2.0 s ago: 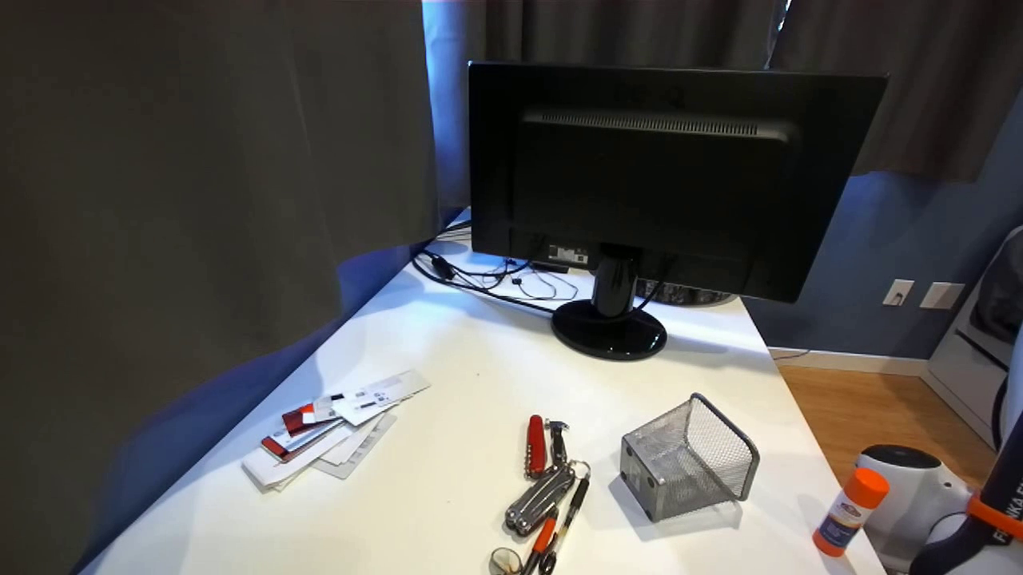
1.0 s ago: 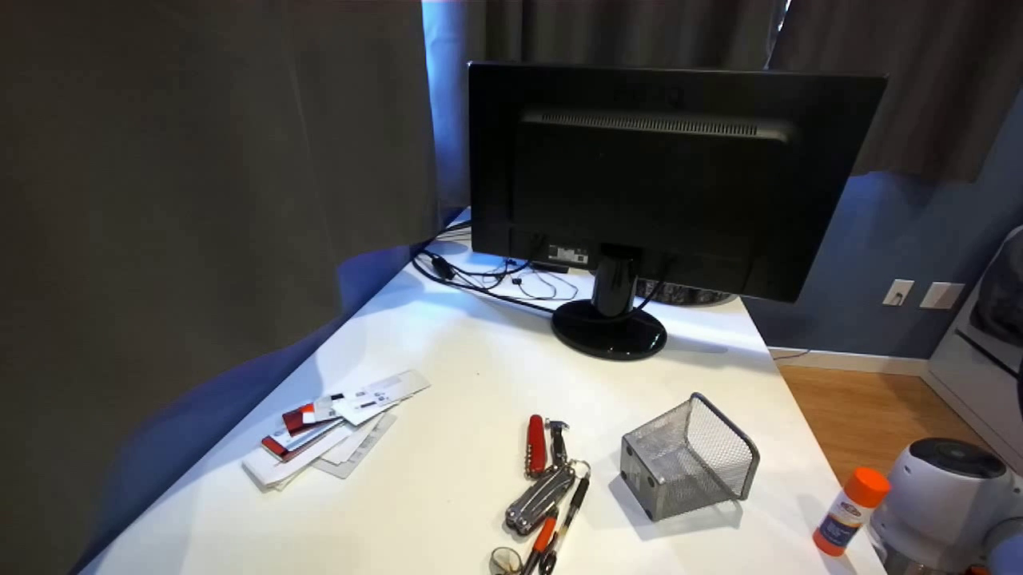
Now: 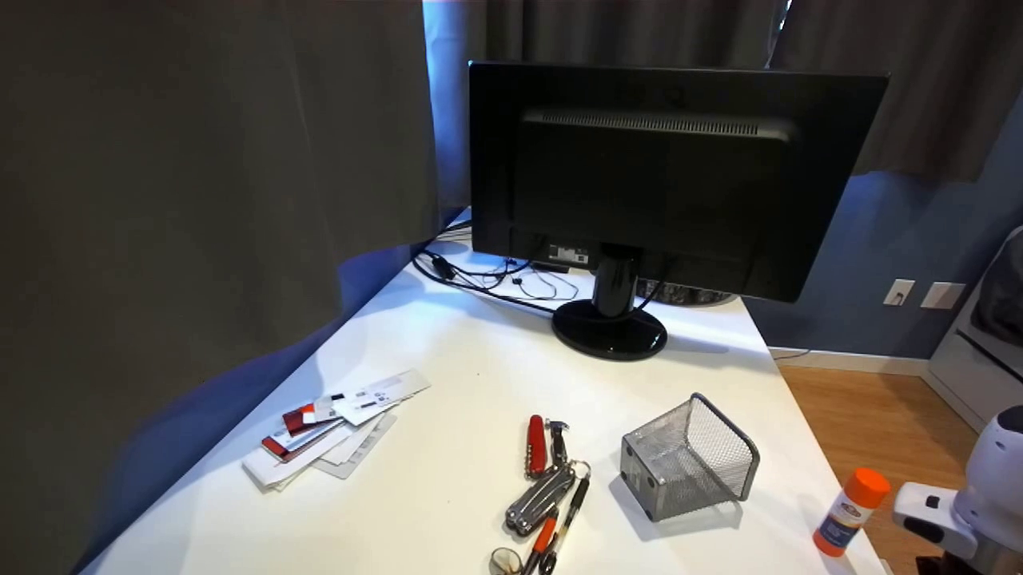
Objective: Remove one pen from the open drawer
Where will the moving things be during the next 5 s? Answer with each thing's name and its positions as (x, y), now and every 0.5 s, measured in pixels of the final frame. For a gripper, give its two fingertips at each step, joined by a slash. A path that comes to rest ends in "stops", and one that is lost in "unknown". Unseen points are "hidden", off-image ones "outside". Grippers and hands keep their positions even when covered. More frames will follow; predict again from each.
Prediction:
green pen: hidden hidden hidden (936, 516) (905, 455) (875, 419) (832, 412) (809, 416) (798, 424) (790, 431) (790, 431)
gripper: outside outside (959, 568)/outside (976, 520)/(984, 533) (945, 464)/(950, 476) (909, 431)/(914, 443) (875, 438)/(879, 450) (835, 403)/(837, 413) (826, 432)/(828, 443) (823, 414)/(829, 453) (876, 378)/(887, 436)

